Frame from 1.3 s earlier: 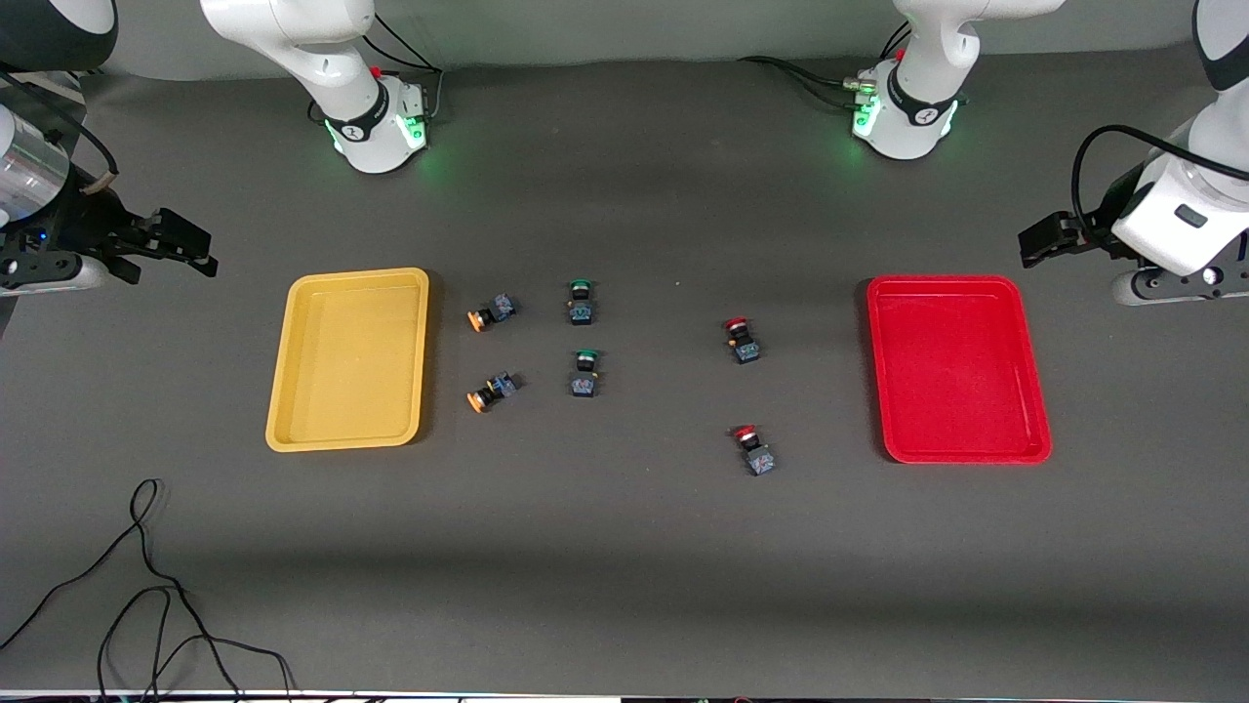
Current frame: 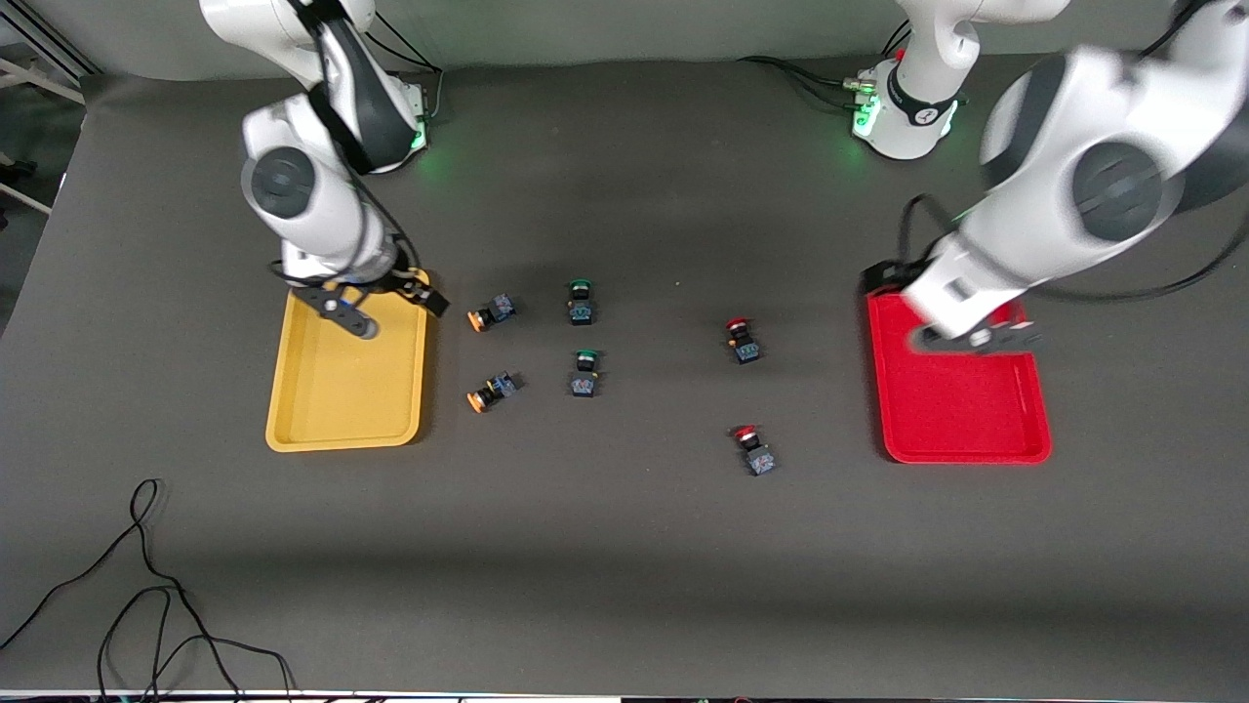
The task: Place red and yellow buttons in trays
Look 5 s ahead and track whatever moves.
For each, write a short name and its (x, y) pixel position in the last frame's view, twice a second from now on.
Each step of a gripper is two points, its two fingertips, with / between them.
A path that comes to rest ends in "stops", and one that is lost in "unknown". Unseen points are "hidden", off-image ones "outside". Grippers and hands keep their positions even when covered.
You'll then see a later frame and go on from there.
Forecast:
yellow push button: (492, 312) (492, 312) (492, 312) (492, 314) (467, 316) (364, 320) (342, 326) (354, 329) stops
red push button: (742, 340) hidden hidden hidden (840, 312) (937, 313) (919, 322) hidden hidden hidden (915, 324)
red push button: (753, 451) (753, 451) (753, 451) (753, 451) (753, 451) (753, 451) (753, 451) (753, 451) (753, 451) (753, 451) (789, 436)
robot's left gripper: (874, 293)/(944, 292) (750, 337)/(804, 331) (725, 351)/(769, 343) (732, 348)/(753, 343) (839, 314)/(865, 308) (926, 325)/(950, 322) (905, 324)/(944, 322) (865, 351)/(926, 343) (756, 444)/(806, 424) (730, 462)/(774, 439) (742, 457)/(762, 447)
robot's right gripper: (396, 282)/(440, 310) (460, 293)/(493, 326) (473, 291)/(504, 324) (480, 296)/(505, 326) (480, 308)/(493, 325) (343, 312)/(360, 329) (337, 319)/(353, 334) (330, 317)/(361, 349) (408, 352)/(440, 393) (483, 373)/(510, 412) (494, 384)/(507, 403)

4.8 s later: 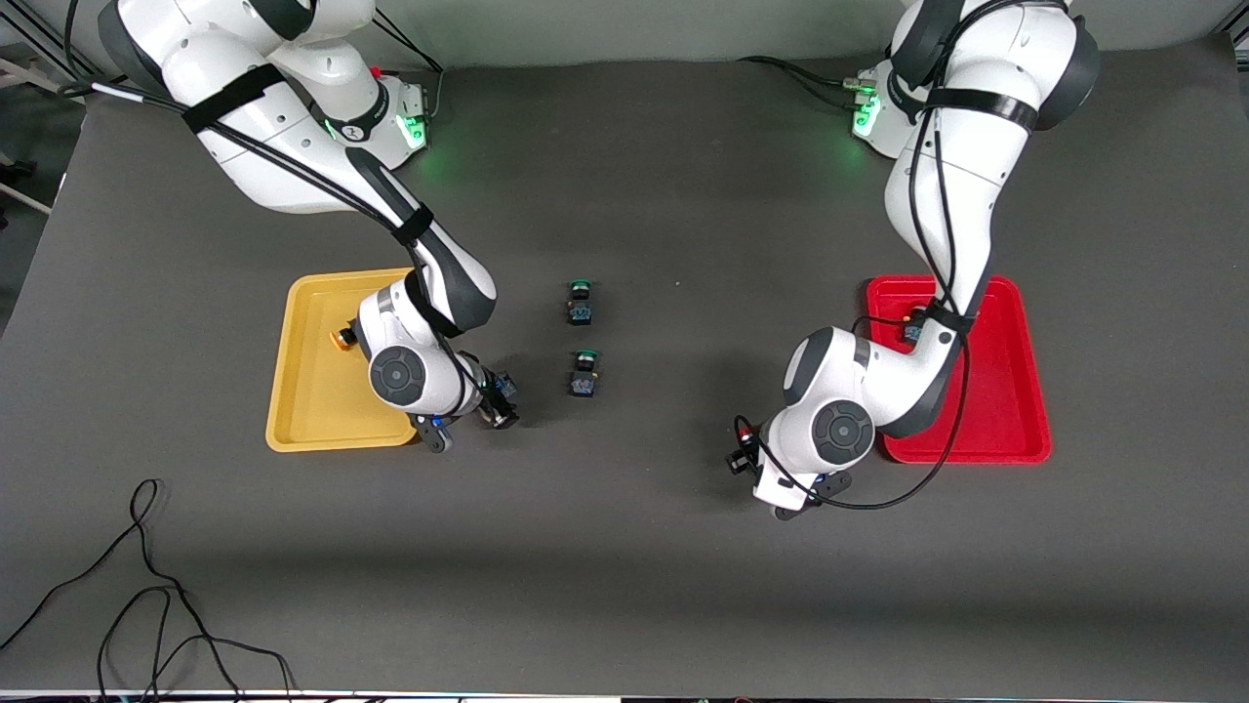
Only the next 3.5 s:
yellow push button: (492, 392) (426, 385) (361, 378) (342, 383) (355, 391) stops
red push button: (753, 451) (848, 410) (943, 369) (988, 365) (969, 384) stops
robot's left gripper: (735, 459)/(767, 442) (765, 421)/(788, 410) (940, 333)/(968, 327) (977, 363)/(1001, 362) (960, 378)/(983, 378) (959, 378)/(1016, 380) (994, 350)/(1068, 350) (1045, 311)/(1128, 306)
robot's right gripper: (489, 377)/(511, 408) (483, 380)/(493, 394) (366, 354)/(378, 369) (346, 377)/(357, 389) (335, 376)/(361, 403) (262, 347)/(307, 373) (160, 273)/(226, 278) (134, 249)/(205, 249)

